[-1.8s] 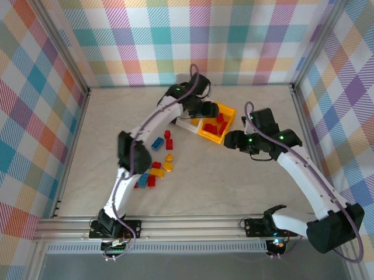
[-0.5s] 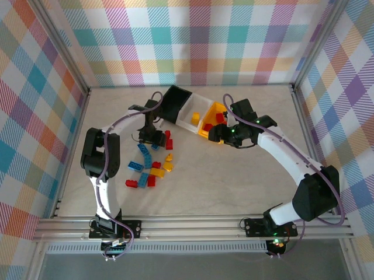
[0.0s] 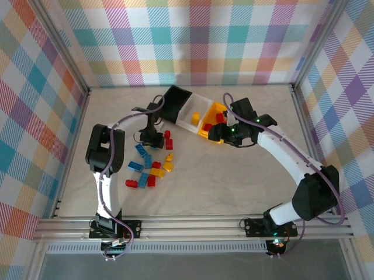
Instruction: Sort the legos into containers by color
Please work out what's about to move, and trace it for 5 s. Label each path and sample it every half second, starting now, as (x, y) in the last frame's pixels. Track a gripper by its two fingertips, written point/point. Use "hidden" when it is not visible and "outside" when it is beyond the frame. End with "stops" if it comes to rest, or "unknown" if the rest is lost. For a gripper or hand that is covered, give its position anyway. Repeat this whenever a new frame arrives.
blue lego brick: (157, 143) (163, 131) (169, 118) (173, 108) stops
blue lego brick: (141, 150) (141, 150) (141, 150) (141, 150) (141, 150) (141, 150) (142, 147) (143, 144) (147, 136) (161, 108) (172, 103)
robot's left gripper: (152, 147)/(159, 148) (153, 136)/(159, 136) (165, 109)/(170, 108) (169, 107)/(177, 104) (154, 114)/(167, 111) (126, 153)/(146, 146) (130, 155)/(147, 148) (136, 151)/(145, 147) (142, 137)/(147, 135) (158, 103)/(162, 99) (169, 100)/(174, 95)
robot's right gripper: (209, 138)/(221, 141) (209, 139)/(221, 142) (212, 140)/(224, 143) (214, 140)/(226, 144) (206, 141)/(218, 144) (191, 147)/(203, 149) (189, 151)/(201, 152) (191, 151)/(202, 152) (191, 151)/(203, 152) (192, 154)/(205, 155) (184, 154)/(196, 156)

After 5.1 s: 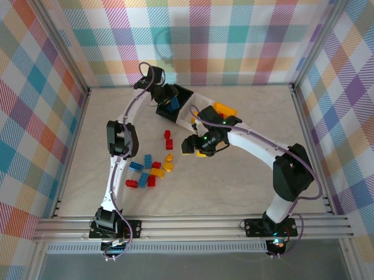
red lego brick: (169, 144) (169, 144) (169, 144) (169, 144) (170, 144) (170, 144) (182, 140) (201, 133) (220, 127) stops
robot's left gripper: (171, 100)/(176, 95) (173, 103)/(180, 97) (147, 106)/(163, 96) (127, 144)/(145, 134) (122, 148)/(141, 137) (122, 150)/(141, 140) (123, 151)/(142, 141) (145, 146)/(162, 141) (156, 135)/(171, 133) (161, 134)/(173, 133) (163, 134)/(170, 134)
robot's right gripper: (184, 153)/(196, 155) (184, 153)/(196, 155) (173, 149)/(185, 148) (165, 146)/(177, 144) (167, 146)/(178, 143) (169, 147)/(175, 145) (171, 142)/(177, 140) (205, 121)/(211, 121) (215, 124)/(221, 124) (211, 120)/(220, 121) (217, 117)/(227, 119)

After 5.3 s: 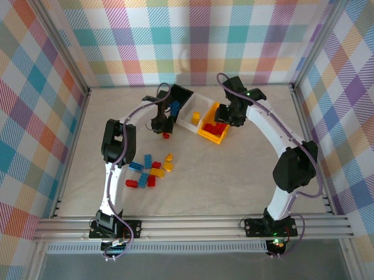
small red lego brick: (166, 135) (186, 131) (206, 126) (214, 126) (214, 128) hidden hidden hidden hidden (215, 128) (216, 129)
small yellow lego brick: (169, 157) (169, 157) (169, 157) (169, 157) (169, 157) (169, 157) (169, 157) (169, 157) (173, 148) (189, 115) (191, 117)
robot's left gripper: (165, 134)/(168, 134) (181, 122)/(185, 122) (213, 121)/(217, 121) (213, 123)/(221, 123) (200, 106)/(211, 106) (134, 141)/(148, 137) (123, 157)/(138, 151) (122, 157)/(137, 151) (123, 157)/(138, 153) (131, 160)/(145, 156) (134, 161)/(149, 158)
robot's right gripper: (219, 120)/(228, 123) (225, 133)/(236, 136) (230, 144)/(241, 148) (233, 146)/(243, 151) (213, 148)/(223, 151) (170, 154)/(182, 154) (165, 159)/(176, 160) (165, 157)/(171, 157) (167, 154)/(171, 154) (192, 105)/(196, 106) (191, 109)/(197, 111)

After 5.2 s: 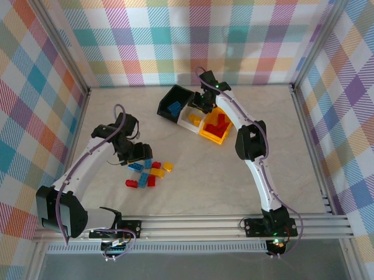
rounded yellow lego brick: (168, 166) (168, 166) (168, 166) (168, 166) hidden hidden hidden (195, 110) stops
robot's left gripper: (134, 161)/(149, 158) (142, 166)/(157, 164) (133, 163)/(148, 156) (124, 163)/(139, 154) (123, 165)/(138, 155) (125, 165)/(139, 156) (129, 166)/(144, 159) (132, 169)/(148, 163) (132, 168)/(149, 160) (127, 172)/(143, 158) (119, 178)/(136, 163)
robot's right gripper: (191, 106)/(199, 110) (190, 105)/(200, 108) (172, 179)/(178, 169) (168, 173)/(173, 163) (167, 166)/(172, 159) (171, 158)/(174, 154) (185, 111)/(190, 109) (188, 109)/(195, 107) (187, 111)/(195, 108) (174, 182)/(177, 173) (165, 187)/(168, 177)

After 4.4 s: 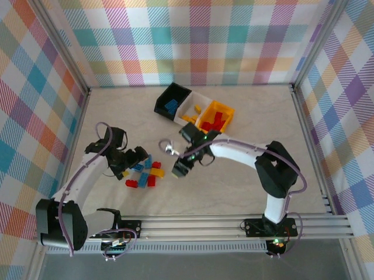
long yellow lego brick: (157, 173) (157, 173) (155, 171) (151, 170) (150, 170) (148, 169) (147, 169) (147, 169) (153, 167) (165, 166) (165, 166)
small red lego brick: (157, 165) (157, 165) (154, 164) (151, 163) (150, 162) (149, 160) (149, 159) (149, 159) (150, 160) (158, 152) (158, 152)
robot's left gripper: (129, 172)/(145, 159) (120, 177)/(136, 162) (120, 179)/(136, 164) (121, 179)/(137, 164) (121, 180)/(137, 165) (119, 179)/(135, 164) (126, 176)/(141, 163) (135, 172)/(149, 161) (145, 168)/(160, 158) (159, 152)/(175, 143) (128, 156)/(143, 144)
robot's right gripper: (174, 172)/(178, 164) (166, 187)/(168, 177) (160, 181)/(163, 171) (158, 180)/(160, 170) (152, 177)/(155, 166) (155, 169)/(158, 159) (164, 157)/(171, 151) (169, 160)/(177, 154) (174, 158)/(183, 152) (184, 160)/(192, 155) (169, 176)/(175, 169)

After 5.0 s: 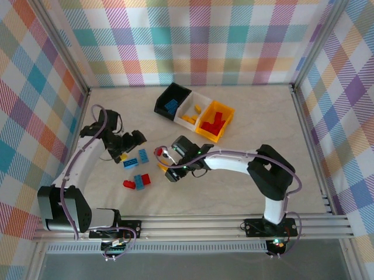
long yellow lego brick: (165, 166) (160, 161) (157, 159) (155, 158) hidden hidden hidden (152, 156) stops
robot's left gripper: (128, 156)/(144, 143) (122, 165)/(138, 151) stops
robot's right gripper: (169, 176)/(175, 169) (160, 170)/(167, 162) (162, 173)/(168, 165) (154, 168)/(160, 162) (152, 168)/(158, 162) (145, 162)/(151, 156) (146, 160)/(152, 155) (160, 167)/(167, 162) (152, 164)/(159, 160) (149, 160)/(157, 158) (151, 159)/(154, 158)

